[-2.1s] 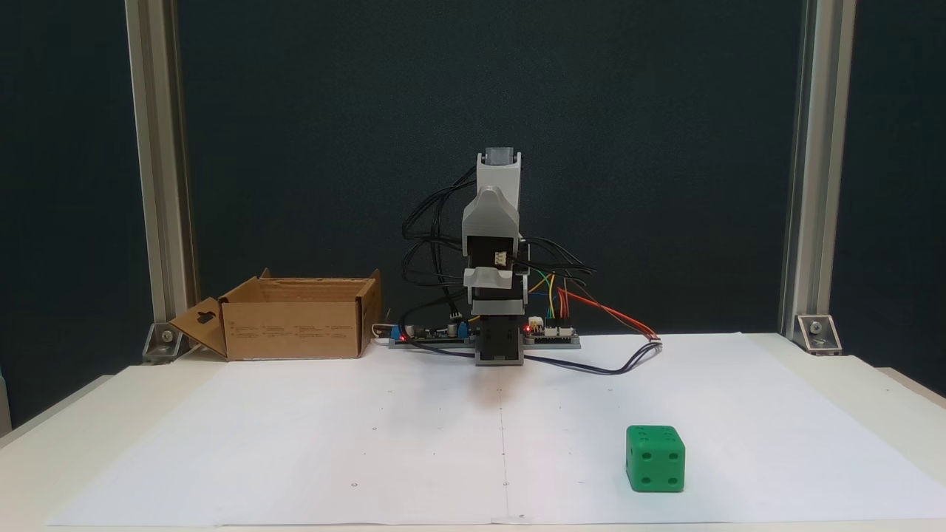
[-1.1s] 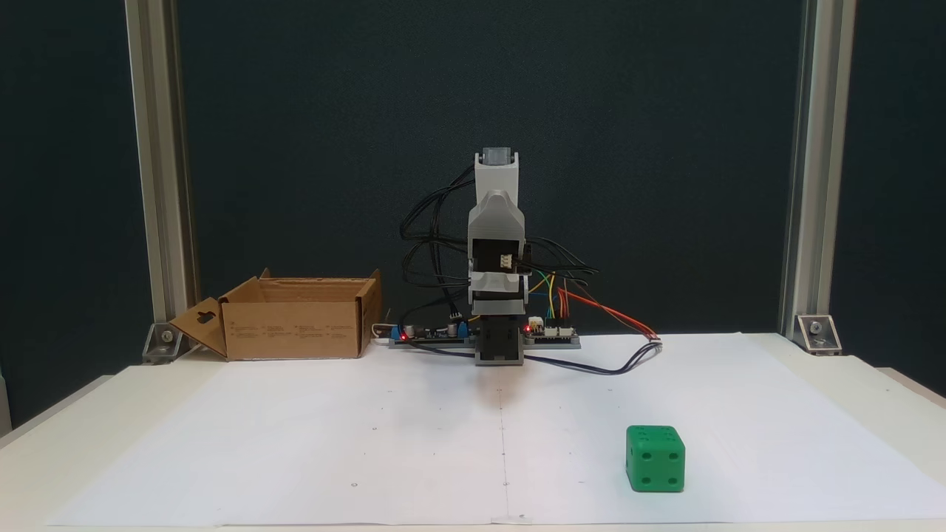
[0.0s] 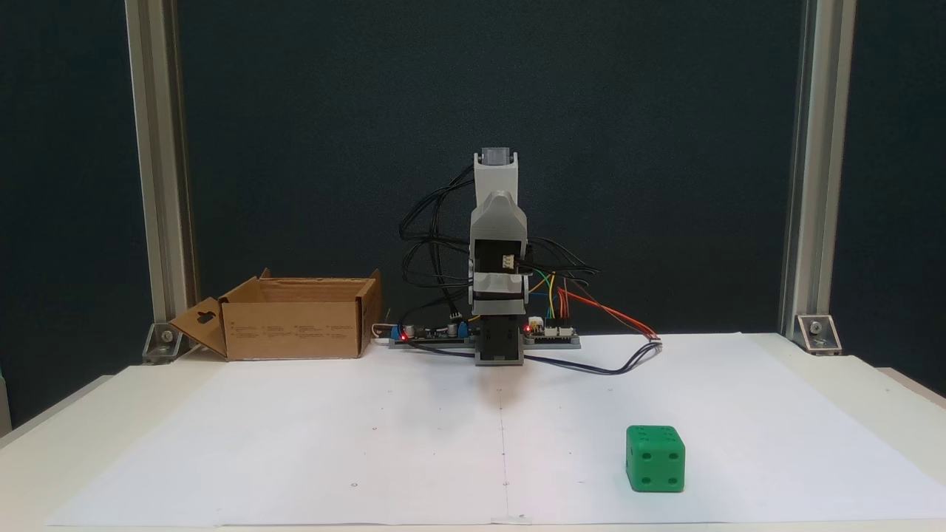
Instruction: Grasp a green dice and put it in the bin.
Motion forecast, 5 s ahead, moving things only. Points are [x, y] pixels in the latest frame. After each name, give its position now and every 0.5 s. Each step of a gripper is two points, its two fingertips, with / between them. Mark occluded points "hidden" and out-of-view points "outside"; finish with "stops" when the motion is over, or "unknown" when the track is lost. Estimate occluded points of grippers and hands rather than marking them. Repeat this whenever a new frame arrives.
gripper: [506, 209]/[506, 272] [504, 242]/[504, 305] [498, 261]/[503, 305] [493, 262]/[507, 282] [519, 266]/[532, 267] [580, 305]/[580, 297] [649, 303]/[641, 299] [658, 339]/[649, 328] [661, 368]/[652, 351] [652, 396]/[647, 373] [651, 414]/[646, 387]

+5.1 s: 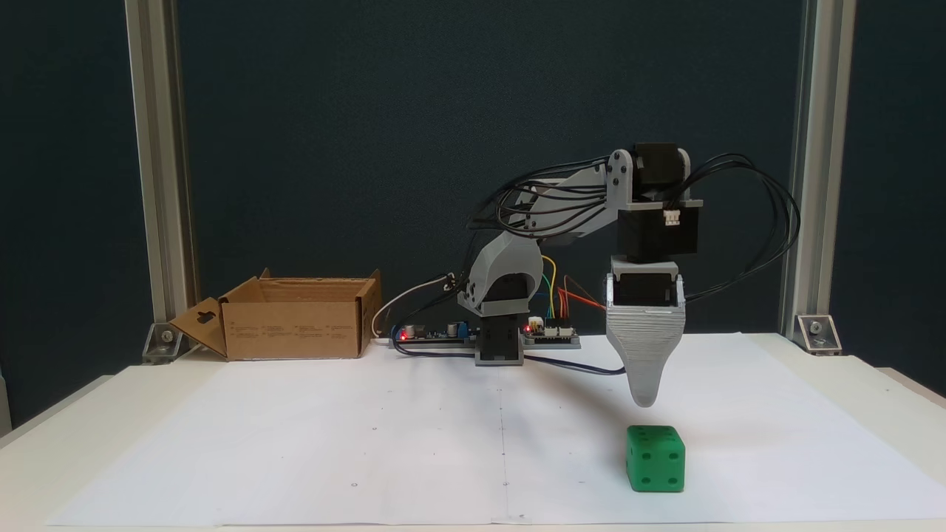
green dice: [655, 458] [655, 458] [655, 458] [655, 458] [655, 458] [654, 458] [653, 457] [651, 457] [617, 421] [533, 333] [461, 289]
gripper: [651, 421]/[646, 392] [662, 434]/[657, 406] [665, 443]/[658, 413] [666, 462]/[659, 428] [669, 490]/[662, 454] [667, 499]/[662, 468] [667, 503]/[662, 476] [664, 497]/[661, 479] [624, 472]/[625, 454] [538, 357]/[551, 357] [406, 266]/[429, 273]

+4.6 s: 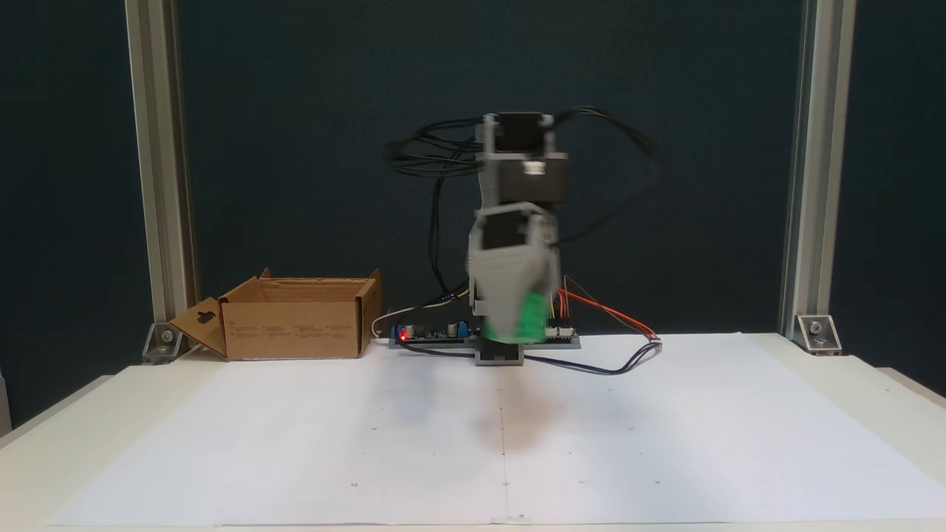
green dice: [516, 315] [447, 282] [378, 249] [325, 268] hidden hidden hidden hidden hidden hidden hidden
gripper: [503, 346]/[520, 347] [393, 257]/[418, 262] [336, 241]/[361, 246] [305, 278]/[327, 281] [281, 302]/[306, 306] [262, 285]/[302, 294] [235, 224]/[279, 248] [348, 226]/[382, 259] [553, 233]/[546, 275] [502, 294]/[507, 339] [501, 261]/[507, 321]

